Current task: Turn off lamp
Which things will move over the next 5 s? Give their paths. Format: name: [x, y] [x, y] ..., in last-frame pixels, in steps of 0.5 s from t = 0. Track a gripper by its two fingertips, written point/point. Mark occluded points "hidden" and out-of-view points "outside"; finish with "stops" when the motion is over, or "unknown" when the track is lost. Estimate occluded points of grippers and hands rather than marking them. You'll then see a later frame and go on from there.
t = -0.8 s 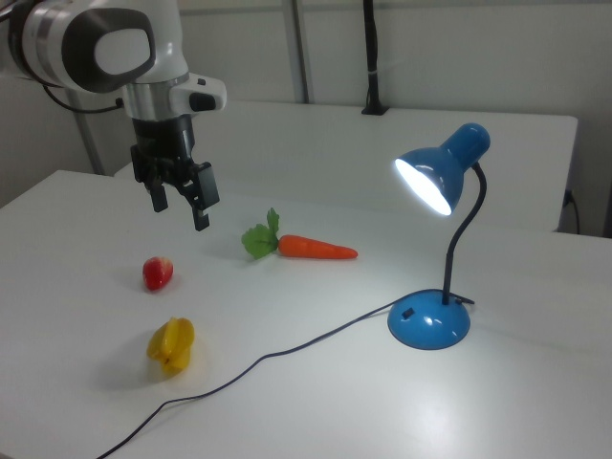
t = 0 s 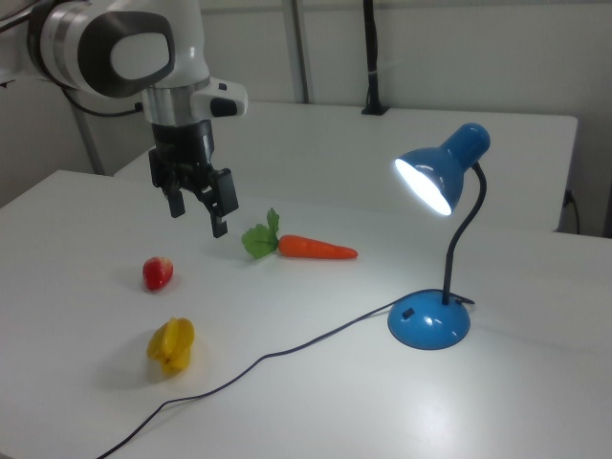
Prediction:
robot gripper: [178, 215]/[220, 235] [229, 230]/[261, 247] [280, 245]/[302, 258] [330, 260]/[343, 270] [362, 275]/[370, 280] [392, 290]/[395, 291] [396, 302]/[400, 301] [399, 311]/[404, 309] [402, 316]/[406, 314] [388, 315]/[393, 314] [364, 309]/[369, 310]

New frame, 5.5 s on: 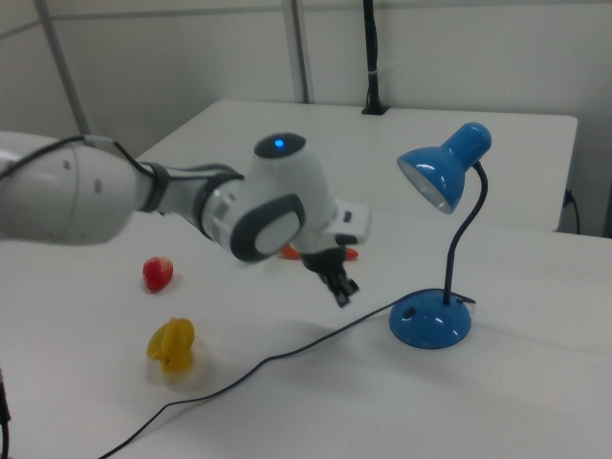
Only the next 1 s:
robot gripper: [339, 303]/[344, 306] [247, 264]/[266, 272] [162, 228]/[193, 241]

